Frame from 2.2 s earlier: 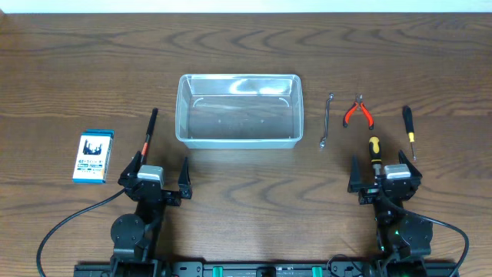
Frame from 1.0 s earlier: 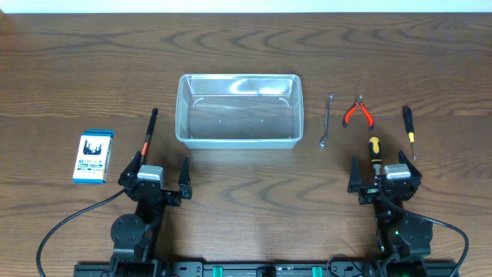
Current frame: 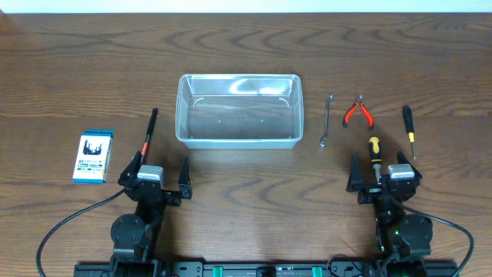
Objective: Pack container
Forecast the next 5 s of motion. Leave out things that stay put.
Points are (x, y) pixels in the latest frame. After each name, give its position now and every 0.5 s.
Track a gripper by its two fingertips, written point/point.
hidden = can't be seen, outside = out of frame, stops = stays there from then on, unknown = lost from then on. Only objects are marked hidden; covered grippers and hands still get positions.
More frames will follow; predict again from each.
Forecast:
robot's left gripper: (145, 153)/(185, 158) (132, 154)/(173, 152) (105, 147)/(152, 140) (98, 137)/(141, 135) (111, 142)/(148, 147) (118, 150)/(153, 155) (123, 154)/(157, 159) (125, 151)/(158, 157) (128, 157)/(160, 164) (130, 158)/(158, 163) (136, 159)/(153, 162)
robot's right gripper: (354, 155)/(397, 152) (352, 159)/(392, 158) (360, 140)/(404, 140) (361, 129)/(406, 129) (361, 131)/(406, 130) (357, 134)/(400, 133) stops

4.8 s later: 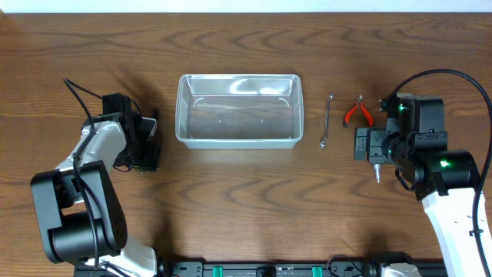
small hammer with black and orange handle: (146, 141) (146, 141) (146, 141) (147, 142) (136, 92) (167, 86) (227, 109) (256, 120) (262, 118) stops
robot's left gripper: (134, 159)/(155, 163) (139, 160)/(149, 162) (142, 160)/(147, 161) (143, 160)/(145, 161) (131, 133)/(134, 133) (195, 90)/(197, 92) (230, 117)/(230, 119) (228, 121)/(232, 134) (194, 58)/(215, 91) (32, 113)/(80, 110) (63, 143)/(101, 138)
robot's right gripper: (357, 137)/(400, 136) (357, 137)/(400, 136) (357, 137)/(400, 136) (357, 137)/(400, 136) (357, 134)/(400, 134) (357, 132)/(400, 131) (357, 132)/(400, 131) (357, 132)/(401, 132) (357, 132)/(401, 131) (357, 132)/(400, 132) (357, 125)/(401, 124)

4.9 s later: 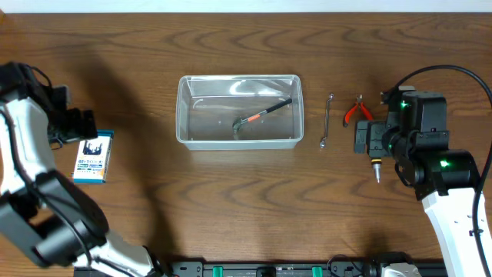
blue and white box: (93, 156) (93, 156) (93, 156) (92, 156) (91, 156) (91, 156) (91, 156) (91, 156) (93, 154) (123, 127) (196, 90)
robot's left gripper: (56, 140)/(95, 134) (74, 146)/(108, 146) (76, 148)/(110, 150) (77, 152)/(111, 154) (77, 153)/(111, 154) (82, 153)/(108, 154) (84, 153)/(106, 154) (85, 153)/(106, 154) (85, 153)/(106, 154) (93, 116)/(116, 122) (198, 63)/(210, 86)
robot's right gripper: (357, 127)/(401, 126) (358, 122)/(401, 121) (358, 117)/(402, 116) stops

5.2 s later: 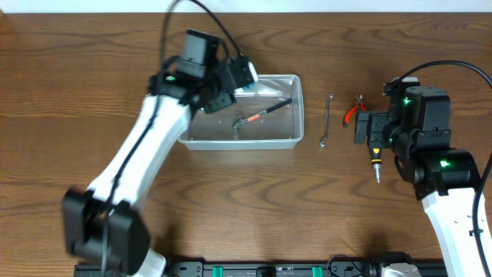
blue and white box: (224, 89) (231, 110) (228, 112) (234, 115) stops
robot's left gripper: (221, 71)/(229, 93) (228, 99)/(234, 119) (227, 94)/(235, 125) (205, 68)/(224, 102) (52, 106)/(101, 102) (42, 114)/(90, 103) stops
robot's right gripper: (358, 116)/(402, 115) (358, 117)/(402, 116) (358, 117)/(402, 116) (358, 120)/(401, 118) (369, 97)/(418, 99) (335, 86)/(373, 89) (323, 105)/(358, 106) (319, 115)/(353, 115) (316, 116)/(349, 115) (315, 114)/(347, 113) (314, 119)/(346, 116)

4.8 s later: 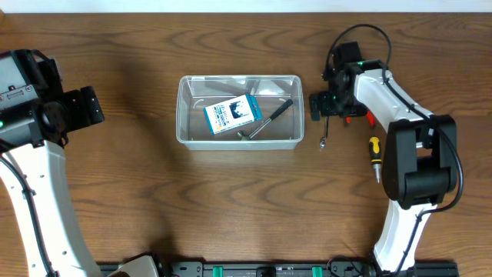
silver wrench: (327, 121) (327, 121) (328, 122) (330, 122) (320, 99) (309, 76) (281, 90) (260, 123) (258, 134) stops
robot's right gripper: (314, 116)/(346, 113) (317, 118)/(342, 116) (325, 118)/(334, 117) (328, 118)/(331, 118) (329, 118)/(329, 118) (327, 68)/(327, 68) (252, 92)/(252, 92) (255, 125)/(255, 125) (255, 140)/(257, 121) (312, 61)/(348, 32) (354, 91)/(393, 90)

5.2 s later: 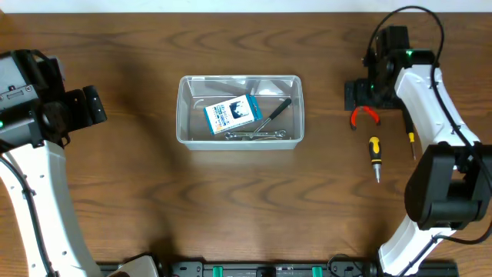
red-handled pliers: (364, 112) (364, 112) (365, 113) (365, 113) (365, 113) (365, 113) (365, 112) (306, 83) (265, 86) (261, 117) (261, 119)
robot's right gripper: (348, 103)/(385, 103) (342, 114)/(376, 116) (341, 114)/(373, 115) (339, 115)/(371, 117) (346, 115)/(364, 116) (353, 115)/(355, 115) (353, 116)/(355, 116) (314, 60)/(316, 59) (251, 114)/(251, 112) (253, 128)/(257, 112) (308, 65)/(345, 38)

